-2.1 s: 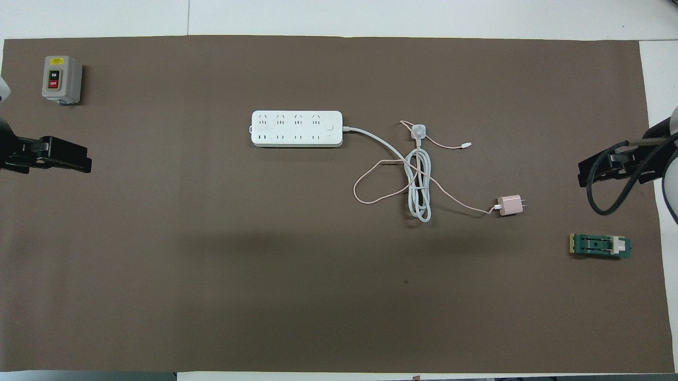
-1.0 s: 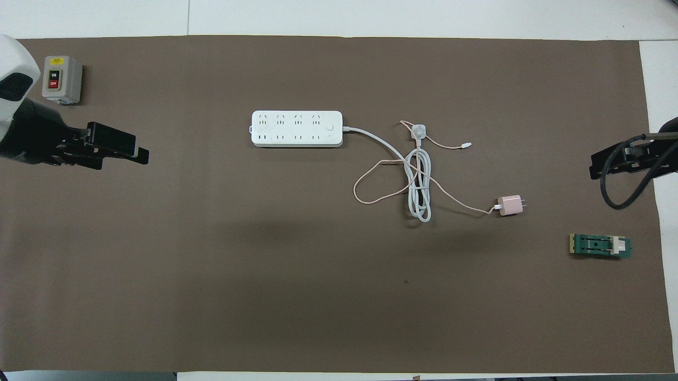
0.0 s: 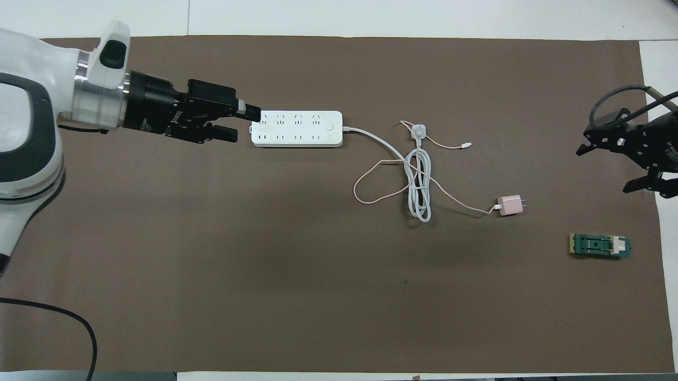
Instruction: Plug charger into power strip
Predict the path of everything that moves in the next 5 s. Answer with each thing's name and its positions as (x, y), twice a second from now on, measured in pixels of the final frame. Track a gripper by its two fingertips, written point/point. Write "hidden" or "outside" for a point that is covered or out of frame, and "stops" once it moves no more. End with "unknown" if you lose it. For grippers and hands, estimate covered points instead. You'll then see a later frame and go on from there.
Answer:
pink charger: (511, 205) (511, 205) (511, 205) (511, 205) (511, 205) (511, 205) (510, 201) (510, 194) (495, 181) (452, 175) (401, 180)
robot's left gripper: (280, 112)/(262, 131) (263, 145)/(258, 155) (261, 163)/(265, 172) (278, 156)/(284, 169) (302, 158)/(305, 171) (321, 157)/(322, 171) (323, 159)/(324, 173) (324, 160)/(326, 174) (323, 162)/(326, 176) (321, 160)/(324, 173) (317, 157)/(318, 168)
robot's right gripper: (601, 186)/(567, 145) (580, 189)/(560, 145) (549, 196)/(538, 155) (525, 204)/(515, 166) (517, 207)/(506, 171) (520, 218)/(508, 182) (519, 223)/(507, 188) (510, 211)/(505, 193) (500, 189)/(495, 170) (446, 185)/(442, 164) (402, 192)/(399, 171)

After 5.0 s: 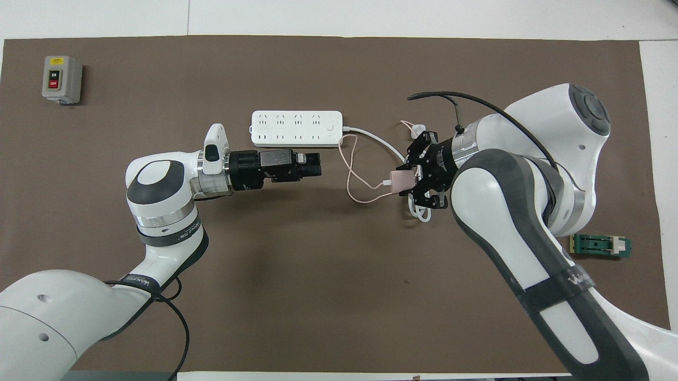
pink charger: (403, 181) (380, 166) (357, 151) (353, 151) (347, 155) (338, 160) (333, 163) (333, 163) (333, 163) (333, 163) (325, 158)
robot's left gripper: (317, 157)/(318, 168) (320, 160)/(320, 169) (325, 164)/(324, 172) (325, 163)/(325, 171) (328, 164)/(327, 172) (327, 158)/(326, 165) (326, 155)/(325, 162) (324, 154)/(322, 161) (328, 157)/(327, 160) (327, 156)/(326, 158) (319, 151)/(318, 153)
robot's right gripper: (405, 192)/(402, 171) (369, 188)/(367, 166) (357, 163)/(356, 142) (354, 162)/(352, 142) (348, 167)/(346, 146) (335, 175)/(333, 155) (334, 176)/(332, 156) (334, 176)/(333, 155) (334, 175)/(332, 155) (333, 174)/(332, 154) (341, 182)/(338, 141)

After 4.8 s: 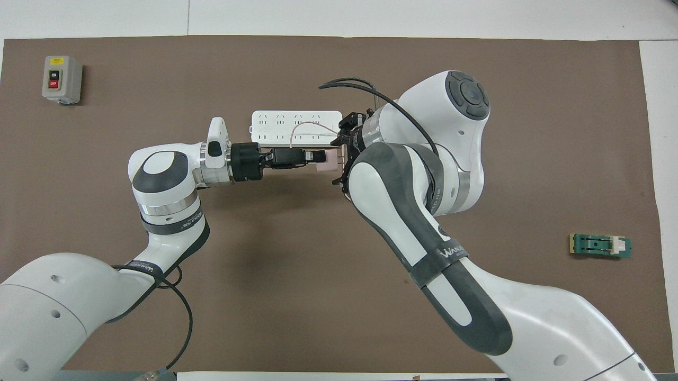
pink charger: (328, 160) (317, 155) (276, 156) (199, 157) (135, 180) (113, 179) (103, 186) (135, 186) (153, 170) (199, 148) (232, 143)
robot's left gripper: (323, 154)/(323, 156) (314, 148)/(313, 149) (275, 148)/(273, 150) (205, 145)/(199, 149) (139, 171)/(129, 174) (116, 171)/(102, 175) (107, 175)/(92, 179) (136, 175)/(120, 183) (153, 156)/(139, 168) (194, 141)/(187, 155) (233, 135)/(231, 149)
robot's right gripper: (337, 180)/(335, 146) (359, 178)/(353, 137) (439, 171)/(414, 133) (515, 172)/(474, 145) (586, 177)/(532, 164) (614, 180)/(556, 174) (631, 187)/(571, 182) (653, 188)/(592, 180) (664, 190)/(606, 178) stops

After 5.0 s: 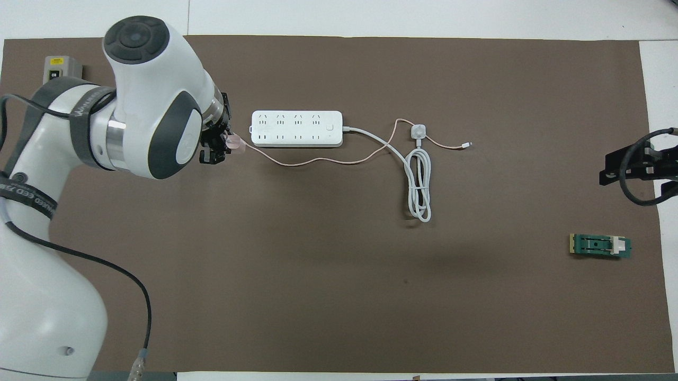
pink charger: (234, 143) (251, 133) (256, 129) (259, 128) (260, 130) stops
robot's left gripper: (235, 134)/(233, 148) (244, 125)/(243, 138) (249, 121)/(248, 134) (251, 120)/(250, 132) (253, 120)/(252, 133) (254, 121)/(252, 134) (254, 122)/(252, 135) stops

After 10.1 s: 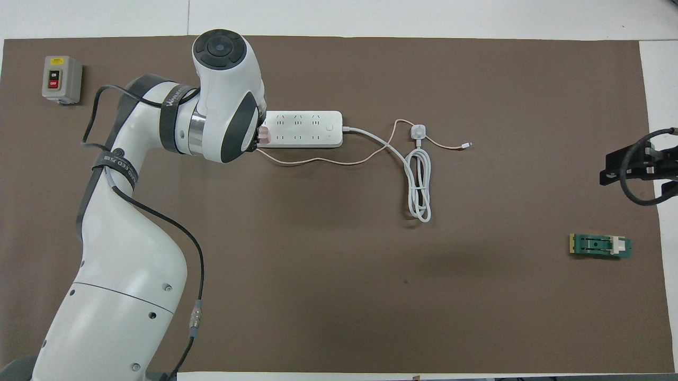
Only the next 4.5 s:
robot's left gripper: (256, 128)/(254, 140) (255, 128)/(254, 140) (255, 131)/(253, 151) (248, 120)/(242, 156) (197, 101)/(179, 142) (65, 95)/(19, 127) outside (18, 136)/outside (76, 165)/(15, 175) (96, 168)/(37, 174)

